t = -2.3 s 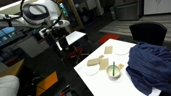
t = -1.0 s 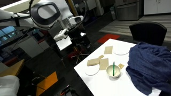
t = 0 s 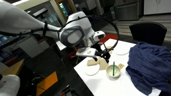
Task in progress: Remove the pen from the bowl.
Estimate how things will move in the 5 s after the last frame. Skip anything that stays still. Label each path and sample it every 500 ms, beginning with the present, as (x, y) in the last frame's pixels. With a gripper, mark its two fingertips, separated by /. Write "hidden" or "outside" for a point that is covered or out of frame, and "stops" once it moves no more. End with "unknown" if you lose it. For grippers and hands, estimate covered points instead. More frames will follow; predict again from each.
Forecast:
green pen: (114, 69) (114, 69) (114, 69) (114, 69) (114, 69) (114, 69) (114, 69) (114, 68) (114, 67) (114, 66) (112, 60)
gripper: (108, 62)/(97, 61) (110, 66)/(100, 64) (111, 67)/(101, 64) (113, 67)/(103, 65) (115, 70)/(105, 68) (115, 69)/(108, 69) (115, 68)/(109, 68) (117, 67)/(112, 67) (117, 69)/(114, 68) (115, 65)/(114, 65) (114, 58)/(112, 58)

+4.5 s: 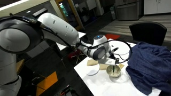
green pen: (114, 66) (112, 59) (105, 56) (99, 53) (99, 55) (99, 56) (102, 57) (105, 57) (108, 59) (110, 61) (112, 63)
gripper: (115, 65)/(114, 65) (113, 58)/(112, 58) (106, 55)/(105, 55) (100, 52)/(99, 52) (98, 54)/(97, 54) (100, 57)/(99, 56) (102, 58)/(102, 57) (106, 57)/(105, 57) (109, 57)/(108, 57) (111, 59)/(111, 59) (110, 59)/(109, 56)

